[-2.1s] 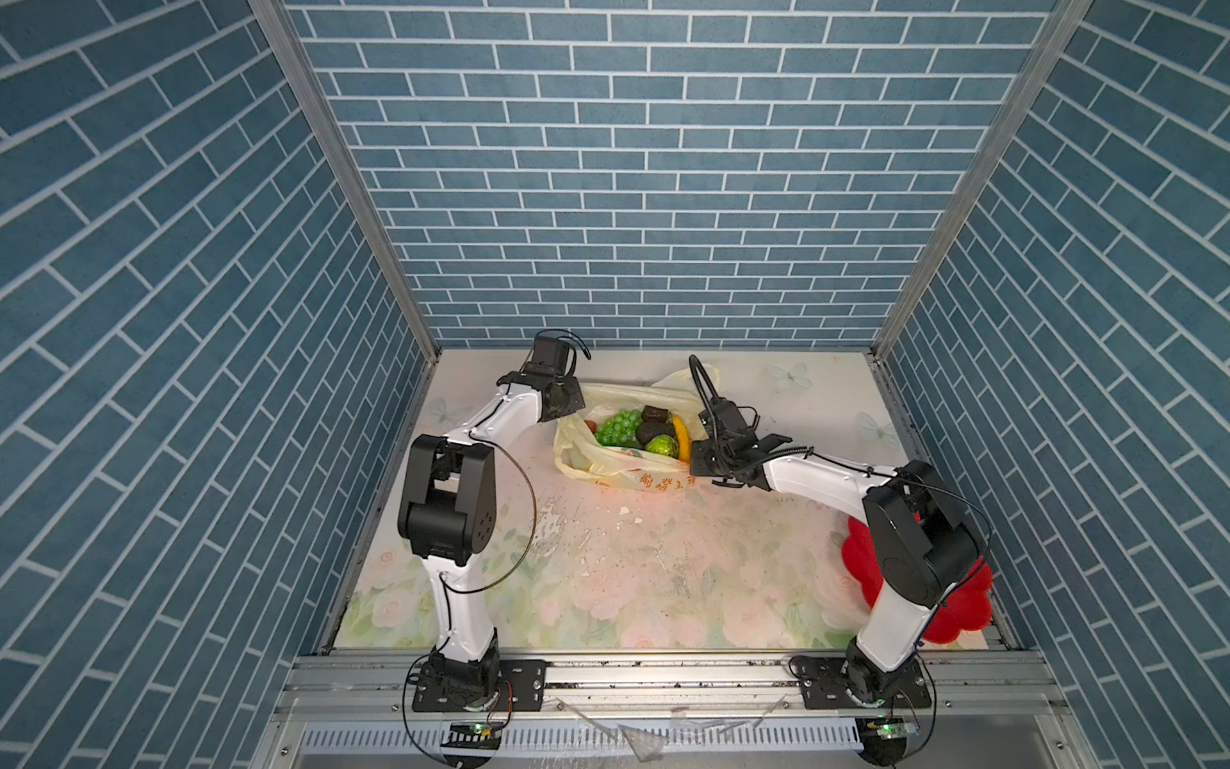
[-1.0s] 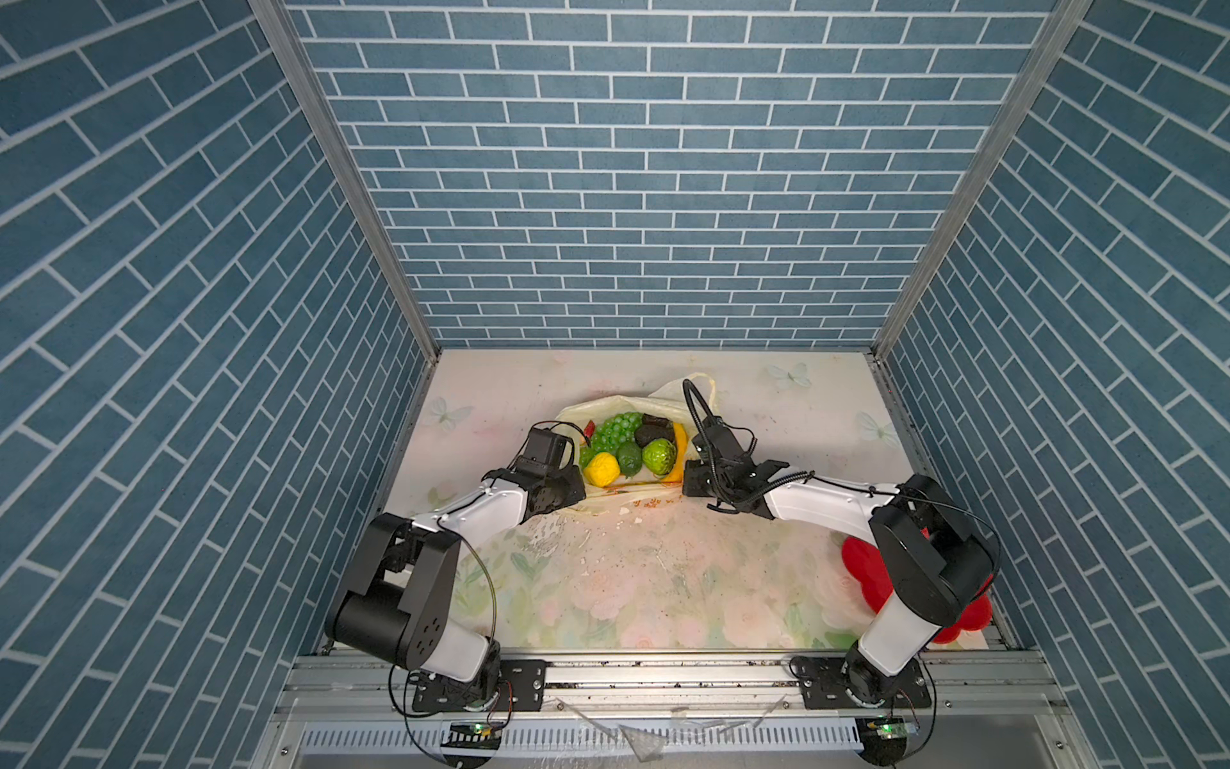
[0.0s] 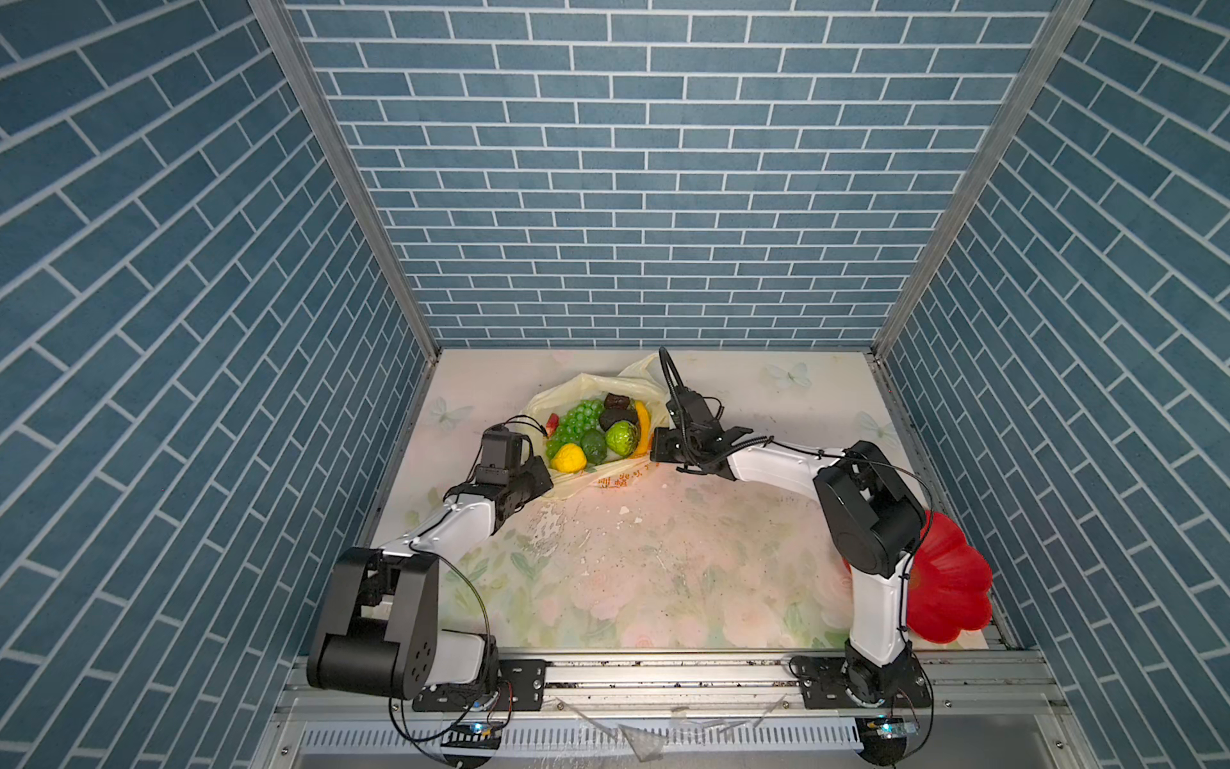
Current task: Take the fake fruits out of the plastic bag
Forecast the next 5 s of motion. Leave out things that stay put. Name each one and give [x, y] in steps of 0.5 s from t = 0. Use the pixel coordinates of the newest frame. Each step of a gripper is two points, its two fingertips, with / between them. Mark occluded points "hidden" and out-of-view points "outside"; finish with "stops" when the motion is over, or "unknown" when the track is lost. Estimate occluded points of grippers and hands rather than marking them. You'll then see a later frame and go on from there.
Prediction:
red flower-shaped bowl: [919, 573] [919, 573] [919, 573] [918, 573] [914, 575] [888, 572] [824, 548] [801, 534] [801, 531] [799, 536] [793, 549]
right gripper: [653, 454]/[653, 450] [690, 471]/[690, 457] [769, 496]/[771, 473] [819, 536]/[829, 514] [820, 544]/[832, 525] [790, 528]/[798, 510] [721, 514]/[725, 496] [726, 486]/[730, 469] [813, 465]/[821, 452] [798, 473]/[805, 459] [807, 482]/[814, 469]

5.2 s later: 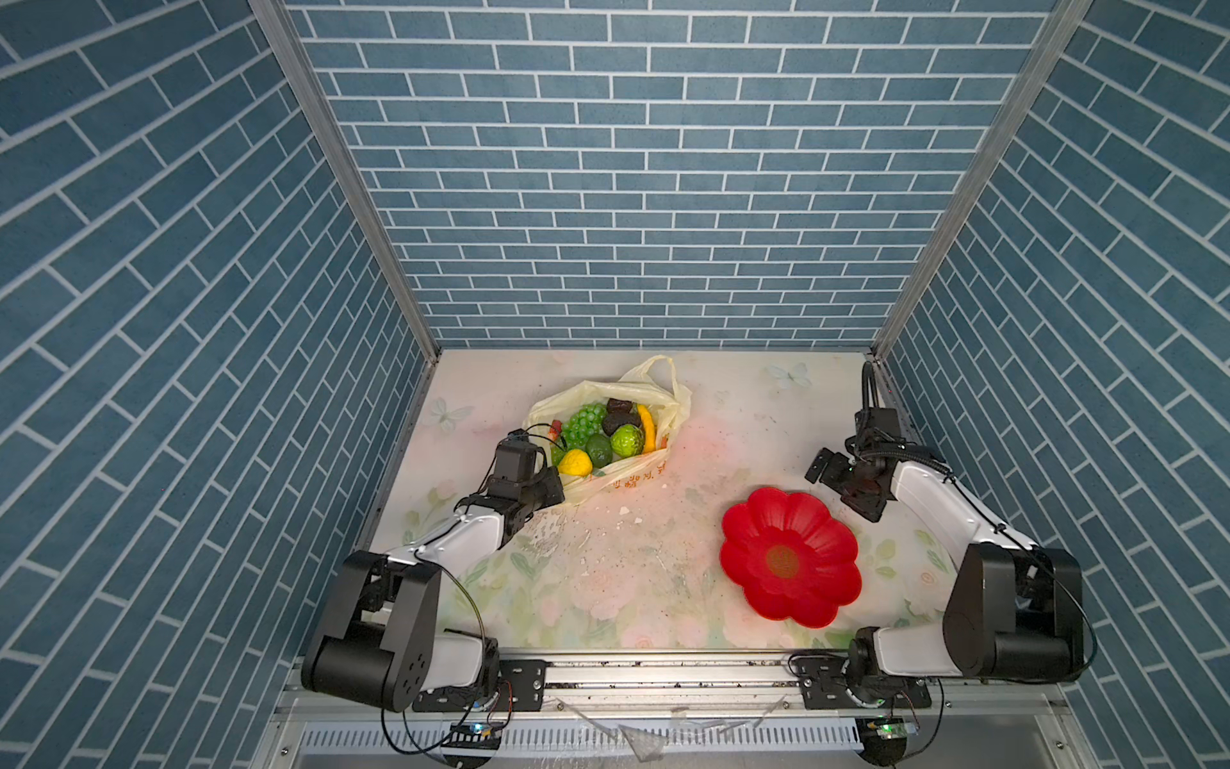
left gripper: [557, 496]/[555, 492] [557, 496]/[555, 492] [561, 498]/[559, 495] [565, 505]/[563, 501] [568, 516]/[566, 512] stops
right gripper: [811, 486]/[819, 473] [806, 504]/[814, 491] [758, 462]/[762, 444] [681, 445]/[680, 424] [629, 472]/[624, 450] [628, 485]/[620, 463] [597, 484]/[589, 461] stops

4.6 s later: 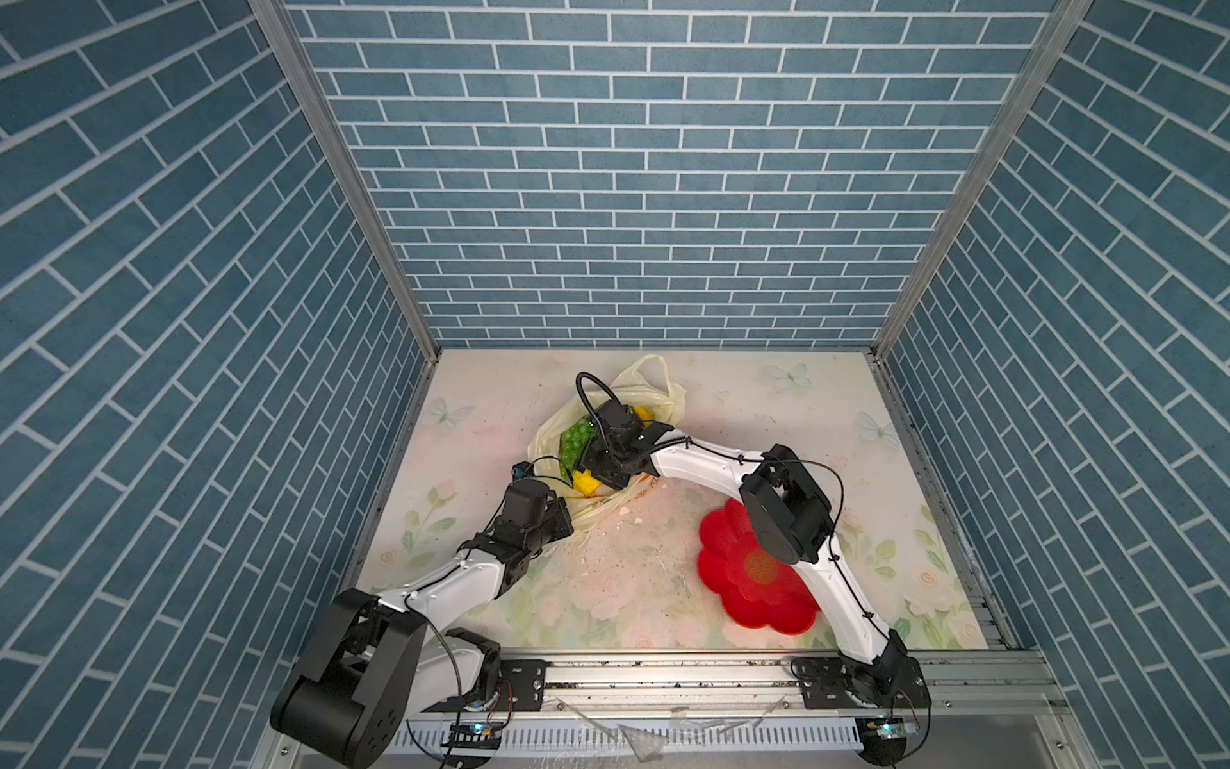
red flower-shaped bowl: [769, 561] [769, 561] [769, 561] [769, 561] [769, 561] [768, 558] [767, 545] stops
right gripper: [596, 490]/[580, 469] [602, 483]/[586, 461] [650, 492]/[640, 467] [695, 537]/[690, 510] [729, 565]/[729, 539] [731, 549]/[737, 523] [733, 530]/[748, 506] [737, 523]/[757, 501] [737, 524]/[762, 499] [736, 521]/[763, 494] [716, 497]/[737, 469]

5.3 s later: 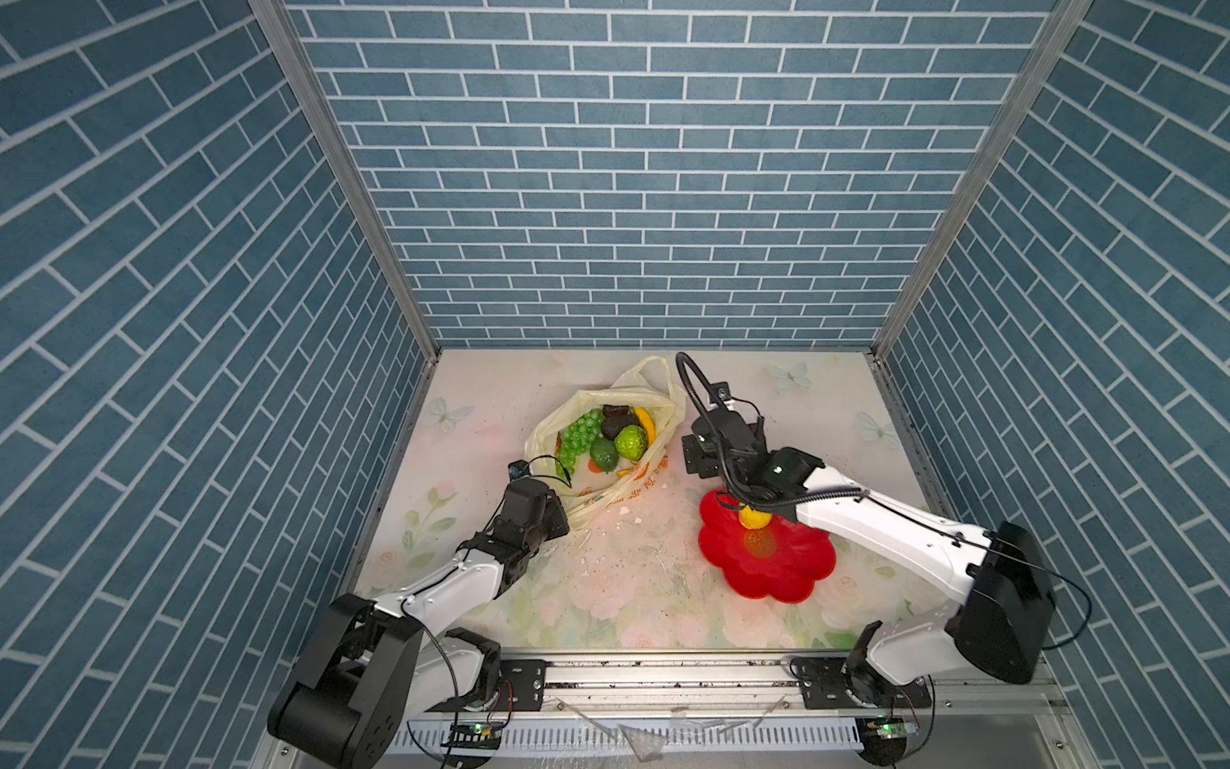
right gripper: [694, 475]/[707, 444] [647, 473]/[652, 440] [600, 471]/[598, 436] [603, 469]/[598, 438] [606, 469]/[598, 441] [607, 469]/[599, 442] [641, 471]/[632, 445] [715, 509]/[707, 483] [767, 542]/[769, 515] [778, 540]/[788, 513] [777, 537]/[788, 510]

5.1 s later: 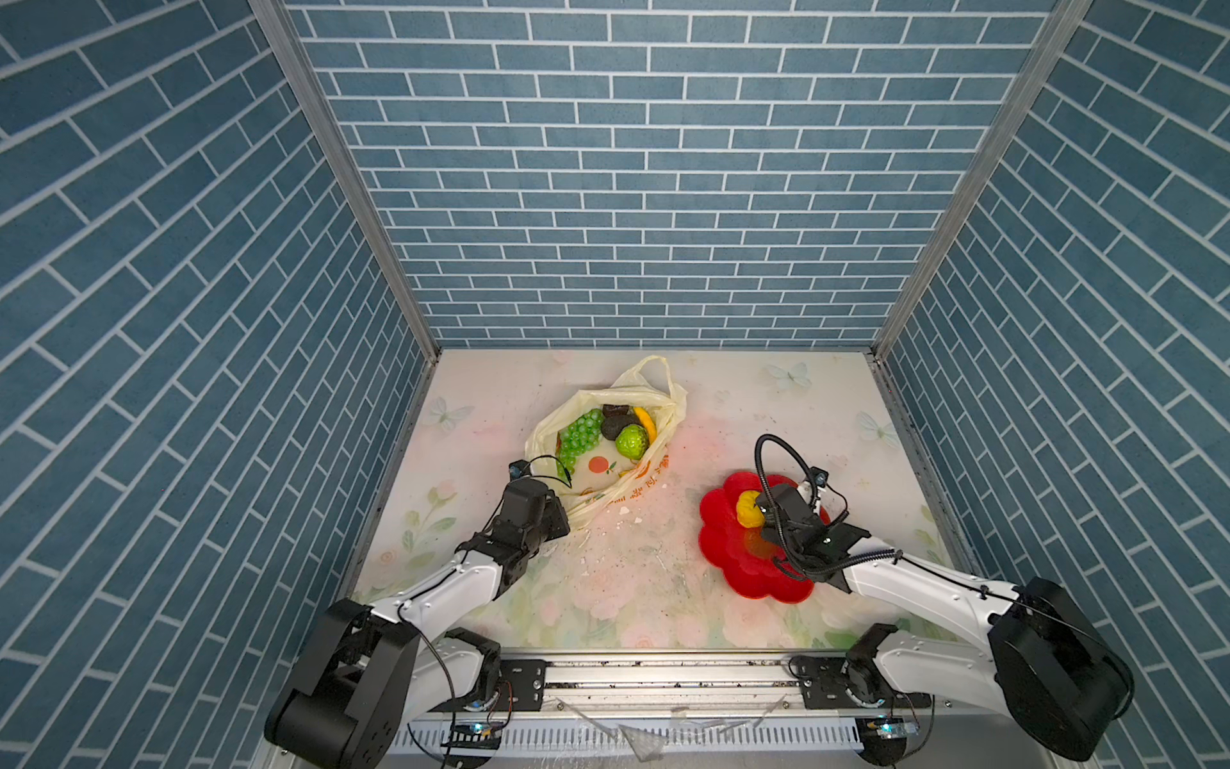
pale yellow plastic bag: [605, 444] [605, 444] [605, 444] [605, 444] [605, 446] [605, 458] [604, 469] stops
green grape bunch: [580, 436] [580, 436] [580, 436] [580, 436] [581, 438] [582, 447] [581, 456] [577, 463] stops
bumpy light green fruit: [630, 442] [630, 442] [630, 442] [630, 442] [631, 443] [633, 449] [633, 456] [630, 463] stops
yellow banana: [648, 434] [648, 434] [648, 434] [648, 434] [648, 436] [649, 442] [650, 448] [650, 456] stops
left gripper: [563, 525]/[561, 521] [563, 525]/[561, 521] [563, 525]/[561, 521] [563, 525]/[561, 521] [566, 527]/[564, 523] [572, 538]/[569, 534] [573, 548]/[569, 544] [563, 554]/[559, 550] stops
right gripper: [776, 536]/[788, 509] [775, 536]/[790, 506] [773, 527]/[788, 496] [770, 515]/[786, 485] [744, 485]/[757, 455] [668, 468]/[667, 440] [614, 457]/[602, 430] stops

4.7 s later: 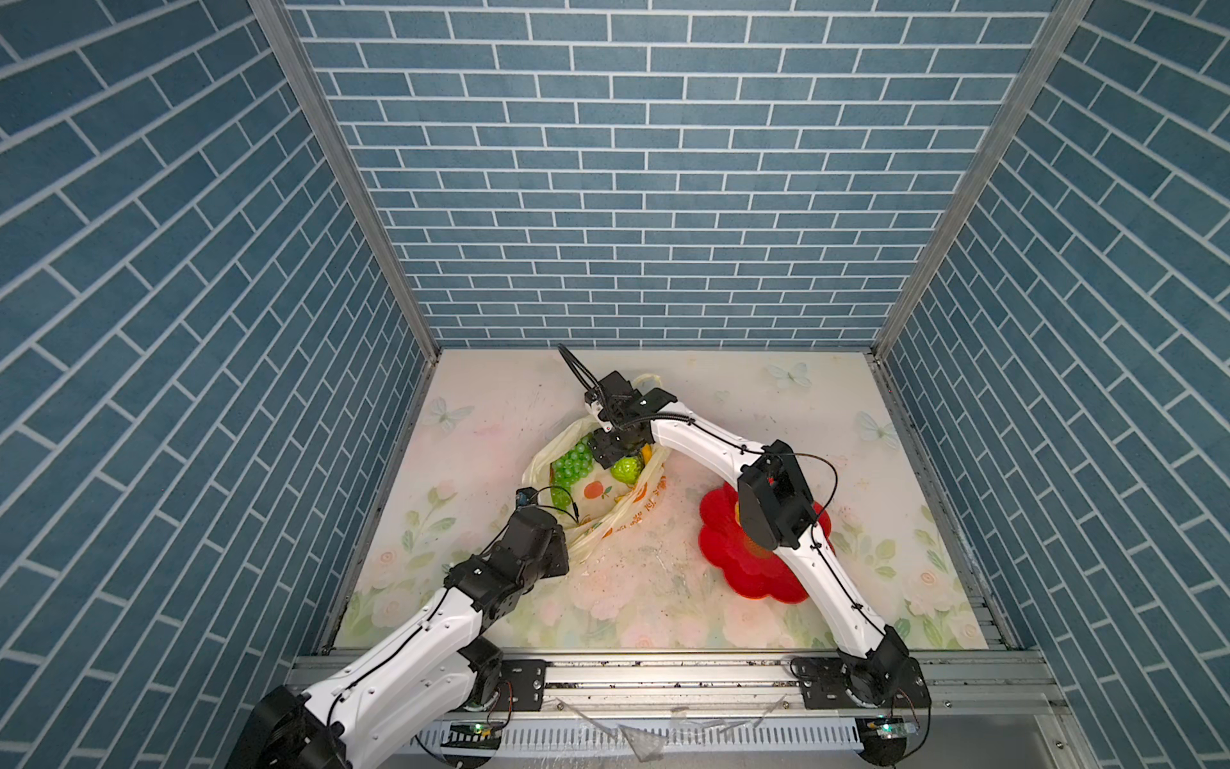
right gripper: [611, 463]/[598, 440] [611, 460]/[598, 437] [626, 460]/[613, 437] [686, 495]/[677, 470] [711, 533]/[708, 506] [724, 552]/[725, 525] [723, 555]/[725, 525] [723, 557]/[725, 523] [713, 531]/[715, 498] [661, 494]/[648, 472] [636, 480]/[613, 463]

